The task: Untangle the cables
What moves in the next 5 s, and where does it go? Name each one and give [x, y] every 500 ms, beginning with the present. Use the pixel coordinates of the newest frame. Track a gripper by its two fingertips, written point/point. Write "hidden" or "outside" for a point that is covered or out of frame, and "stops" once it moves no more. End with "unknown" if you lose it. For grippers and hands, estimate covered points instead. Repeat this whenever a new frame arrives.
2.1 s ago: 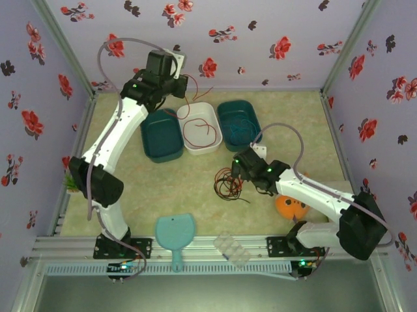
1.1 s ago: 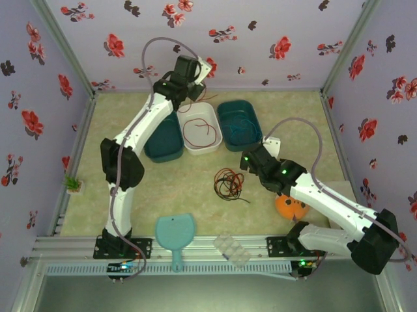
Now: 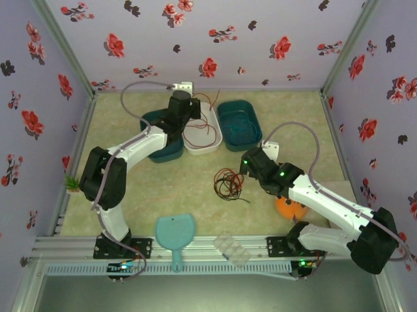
red cable: [205, 112] [204, 120] [204, 128] [203, 131] stops
red cable: [227, 178] [227, 178] [227, 178] [227, 178] [227, 178] [227, 178] [227, 178] [227, 178] [226, 177] [226, 176] [221, 169]
robot's left gripper: [193, 99]/[193, 99] [187, 115]/[187, 115] [194, 124]/[194, 124] [192, 126]/[192, 126] [188, 120]/[199, 124] [184, 114]/[199, 119] [190, 130]/[205, 134] [207, 164]/[218, 170] [217, 170]/[225, 174] [220, 172]/[221, 172] [213, 163]/[213, 164]
robot's right gripper: [249, 162]/[273, 166] [249, 161]/[273, 166] [248, 163]/[272, 167] [245, 164]/[270, 167] [242, 167]/[266, 169] [241, 166]/[262, 167] [242, 167]/[256, 169] [239, 168]/[257, 171] [237, 169]/[256, 172] [232, 170]/[252, 174] [232, 175]/[251, 179]

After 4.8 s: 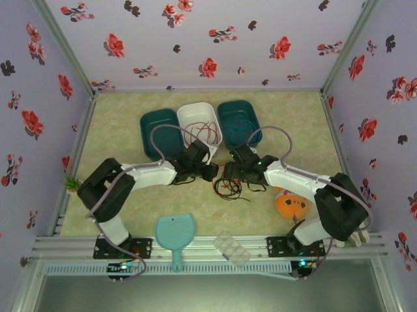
red cable: [226, 175] [213, 161] [199, 148] [186, 134] [188, 114] [194, 101] [201, 102] [202, 108] [201, 114] [200, 120] [201, 124]
robot's left gripper: [217, 170]/[217, 170] [206, 156]/[206, 156] [188, 145]/[189, 145] [171, 124]/[171, 124] [174, 105]/[175, 105] [182, 87]/[183, 87] [191, 89]/[192, 89] [193, 105]/[193, 105] [191, 114]/[191, 114] [186, 115]/[192, 115] [186, 115]/[196, 116]
robot's right gripper: [230, 172]/[249, 175] [237, 180]/[255, 184] [242, 180]/[255, 184] [248, 180]/[261, 184] [250, 174]/[265, 178] [249, 169]/[271, 174] [250, 165]/[274, 170] [251, 163]/[275, 169] [251, 162]/[275, 167] [248, 162]/[272, 167] [246, 163]/[269, 168]

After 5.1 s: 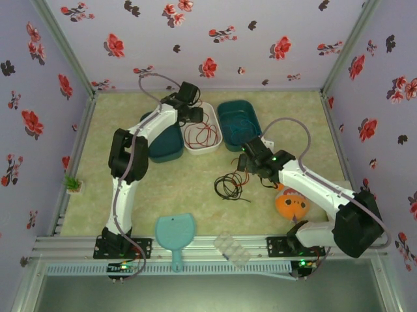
robot's left gripper: [186, 116]/[198, 117] [187, 112]/[201, 111] [192, 118]/[199, 117] [195, 116]/[195, 116] [192, 123]/[192, 123] [190, 132]/[190, 132] [191, 131]/[199, 132] [185, 122]/[201, 123] [171, 120]/[195, 120] [167, 125]/[191, 124] [167, 124]/[191, 124]
robot's right gripper: [246, 163]/[269, 168] [243, 162]/[266, 166] [243, 162]/[265, 167] [243, 163]/[265, 168] [243, 163]/[265, 168] [243, 164]/[265, 168] [243, 163]/[264, 167] [249, 161]/[266, 166] [249, 173]/[260, 176] [245, 178]/[254, 183] [244, 179]/[251, 182]

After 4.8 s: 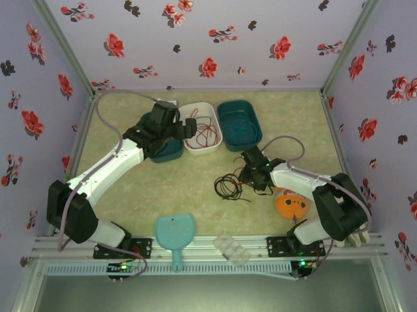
red cable: [241, 173] [242, 172] [242, 163] [242, 144] [242, 125] [225, 113] [206, 111] [195, 115] [196, 125] [195, 130] [195, 130]
robot's left gripper: [167, 124]/[191, 124] [167, 124]/[191, 123] [169, 130]/[193, 130] [172, 139]/[195, 140] [172, 139]/[195, 141] [169, 138]/[192, 140] [162, 141]/[186, 141] [160, 142]/[184, 142] [158, 145]/[182, 144] [158, 145]/[182, 145] [162, 146]/[184, 146]
robot's right gripper: [244, 178]/[252, 182] [247, 181]/[247, 181] [253, 171]/[253, 171] [252, 146]/[252, 146] [253, 127]/[253, 127] [237, 113]/[237, 113] [213, 103]/[213, 103] [206, 115]/[206, 115] [207, 125]/[208, 125] [207, 125]/[212, 126] [217, 126]/[226, 127]

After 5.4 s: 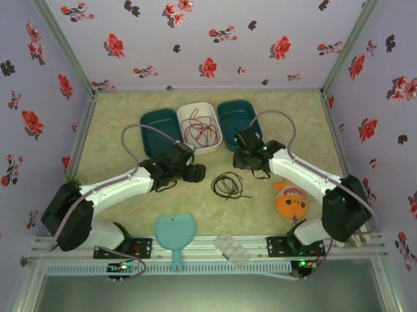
black cable: [226, 185] [226, 185] [226, 185] [226, 184] [225, 183] [227, 179] [232, 174] [237, 169] [239, 156] [241, 140] [233, 124]
black cable: [229, 187] [229, 187] [229, 187] [229, 186] [227, 185] [223, 184] [220, 183] [217, 183] stops
robot's left gripper: [184, 167]/[202, 170] [197, 182]/[213, 187] [197, 182]/[214, 187] [202, 183]/[214, 186] [208, 182]/[211, 183] [203, 182]/[203, 182] [196, 182]/[197, 182] [198, 179]/[199, 180] [184, 180]/[195, 182] [183, 161]/[197, 164] [201, 140]/[217, 149]
robot's right gripper: [238, 161]/[248, 162] [233, 179]/[242, 180] [232, 183]/[235, 183] [235, 180]/[235, 180] [235, 180]/[235, 180] [250, 175]/[250, 175] [270, 171]/[270, 171] [291, 156]/[291, 156] [292, 138]/[292, 138] [274, 121]/[274, 121] [251, 107]/[251, 107]

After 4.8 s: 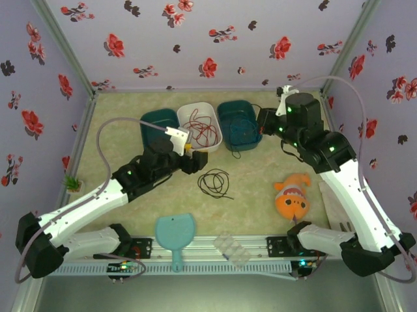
black cable: [242, 130] [221, 114] [200, 110] [178, 107] [161, 112] [157, 124] [159, 130] [161, 135] stops
robot's left gripper: [191, 145]/[207, 151] [206, 136]/[222, 145] [198, 125]/[199, 125] [161, 109]/[161, 109] [144, 110]/[144, 110] [147, 123]/[147, 122] [150, 131]/[155, 128] [146, 132]/[156, 126] [154, 130]/[170, 126] [163, 144]/[186, 144] [164, 160]/[187, 159]
robot's right gripper: [261, 113]/[261, 113] [243, 101]/[243, 101] [242, 99]/[242, 99] [212, 115]/[212, 115] [177, 121]/[177, 121] [170, 128]/[170, 128] [170, 132]/[174, 132] [173, 135]/[180, 134] [191, 135]/[202, 133] [225, 156]/[236, 155] [232, 174]/[241, 175]

